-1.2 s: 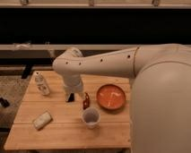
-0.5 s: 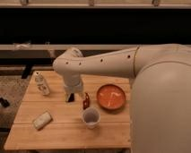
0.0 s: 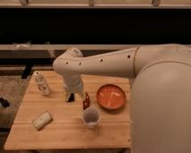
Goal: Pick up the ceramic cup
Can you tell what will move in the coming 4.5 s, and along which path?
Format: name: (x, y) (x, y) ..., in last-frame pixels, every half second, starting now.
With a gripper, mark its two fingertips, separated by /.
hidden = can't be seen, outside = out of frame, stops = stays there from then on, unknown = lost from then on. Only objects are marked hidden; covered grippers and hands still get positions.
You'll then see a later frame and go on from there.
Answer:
white cup: (91, 118) (91, 118) (91, 118) (91, 118) (91, 118) (91, 118) (91, 118) (92, 117) (93, 116) (93, 111)
robot's right gripper: (67, 100)/(86, 99) (67, 100)/(86, 99) (67, 100)/(86, 99) (68, 102)/(87, 100) (70, 113)/(90, 112) (70, 117)/(90, 116) (73, 118)/(91, 117) (80, 118)/(89, 118) (85, 115)/(86, 115) (83, 110)/(84, 110)

